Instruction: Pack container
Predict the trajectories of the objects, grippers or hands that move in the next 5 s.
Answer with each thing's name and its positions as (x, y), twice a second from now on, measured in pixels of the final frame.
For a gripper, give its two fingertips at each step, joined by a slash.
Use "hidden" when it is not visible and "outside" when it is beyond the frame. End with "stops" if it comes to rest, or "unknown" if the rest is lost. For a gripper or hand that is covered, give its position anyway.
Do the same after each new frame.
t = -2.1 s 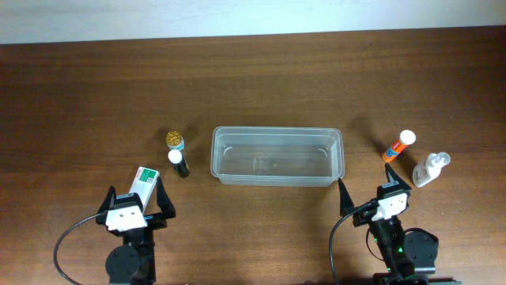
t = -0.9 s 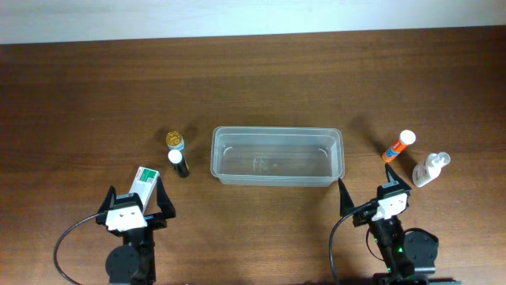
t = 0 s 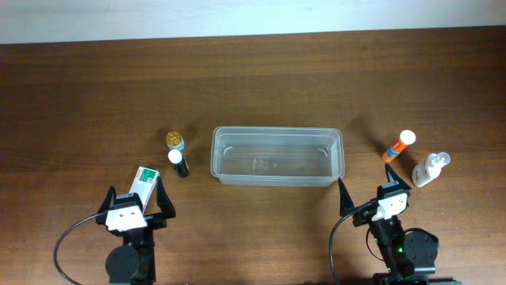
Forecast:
clear plastic container: (277, 156) (277, 156) (277, 156) (277, 156) (277, 156) (277, 156) (277, 156) (277, 156) (278, 156) (281, 156) (288, 155)
orange tube with white cap: (398, 146) (398, 146) (398, 146) (398, 146) (399, 146) (401, 146) (399, 145) (356, 126) (329, 144) (326, 144) (334, 141)
robot's left gripper: (115, 187)/(158, 179) (105, 183)/(149, 172) (92, 126)/(140, 115) (119, 119)/(160, 113) (122, 118)/(163, 113) stops
robot's right gripper: (340, 181)/(380, 168) (363, 168)/(404, 168) (399, 116)/(449, 127) (401, 115)/(441, 131) (385, 139)/(414, 152) (392, 145)/(403, 150) (400, 143)/(407, 146) (355, 131)/(363, 130) (328, 149)/(335, 147) (315, 147)/(336, 144) (324, 132)/(356, 127)

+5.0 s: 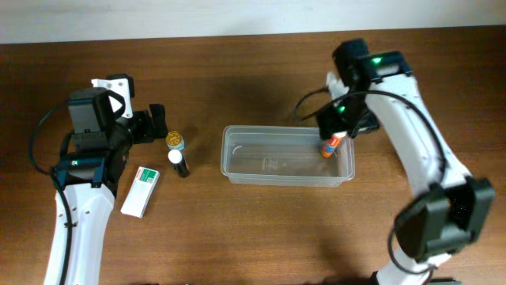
white bottle with clear cap: hidden (429, 169) (429, 169) (430, 170) (419, 163) (389, 145) (360, 151) (343, 163) stops
robot's left gripper: (121, 115)/(162, 110) (121, 113)/(162, 108) (121, 113)/(162, 108) (121, 113)/(162, 108) (121, 113)/(162, 108) (121, 113)/(162, 108) (121, 113)/(162, 108) (121, 113)/(162, 108) (121, 113)/(162, 108) (129, 129)/(169, 123) (156, 154)/(191, 151)
robot's right gripper: (322, 138)/(353, 132) (418, 115)/(465, 129) (419, 161)/(456, 180) (430, 164)/(442, 170) (431, 165)/(438, 169) (397, 144)/(405, 145) (355, 148)/(362, 148) (343, 165)/(351, 165) (337, 155)/(362, 155) (410, 129)/(453, 148) (401, 149)/(441, 169)

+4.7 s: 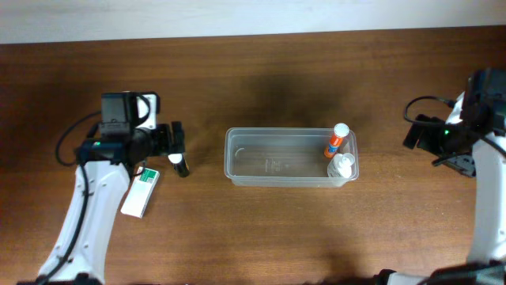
dark bottle with white cap: (179, 163) (179, 163) (179, 163) (199, 99) hidden hidden hidden (313, 164) stops
robot's left gripper: (146, 139)/(183, 135) (163, 161)/(187, 158) (171, 160)/(180, 159) (189, 97)/(200, 98) (276, 129)/(286, 134) (309, 156)/(317, 162) (302, 142)/(333, 162) (175, 76)/(217, 77) (168, 129)/(202, 122) (166, 148)/(200, 141) (171, 145)/(194, 140)
robot's right gripper: (407, 144)/(447, 164) (401, 149)/(441, 169) stops

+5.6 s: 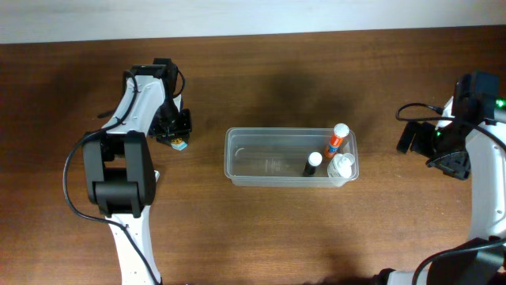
small jar with gold lid: (178, 142) hidden hidden hidden (295, 160) stops
white and green box: (140, 192) (140, 192) (140, 192) (140, 192) (140, 192) (140, 192) (140, 192) (140, 192) (140, 193) (159, 185) (208, 165)
robot's left gripper: (175, 145)/(187, 143) (208, 119)/(222, 120) (285, 145)/(298, 151) (286, 151)/(306, 161) (233, 110)/(265, 117) (113, 146)/(158, 134) (100, 189)/(147, 176) (119, 200)/(156, 188) (125, 200)/(160, 189) (136, 198)/(150, 194) (160, 119)/(174, 120)

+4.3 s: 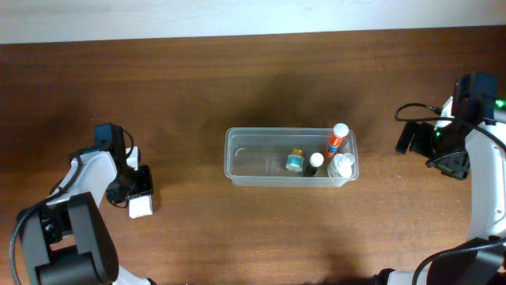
white and green box: (140, 193) (189, 173) (237, 152) (264, 151) (265, 158) (261, 159) stops
robot's left gripper: (134, 198)/(151, 193) (141, 166)/(154, 164) (236, 108)/(248, 117) (265, 141)/(276, 154) (231, 110)/(262, 133) (128, 110)/(172, 108) (112, 155)/(164, 153) (112, 224)/(160, 218) stops
robot's right gripper: (397, 151)/(437, 170) (397, 151)/(436, 171) (397, 151)/(436, 171) (397, 151)/(436, 171) (396, 151)/(435, 170) (363, 149)/(403, 156) (370, 170)/(418, 169) (382, 201)/(433, 200) (381, 194)/(432, 193) (365, 167)/(411, 164) (352, 174)/(393, 172)

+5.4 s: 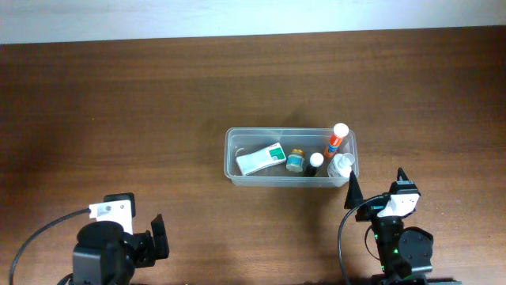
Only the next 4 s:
robot's left gripper: (112, 225)/(160, 219) (112, 225)/(160, 219) (98, 213)/(146, 201) (86, 188)/(131, 172) (103, 190)/(145, 176) stops

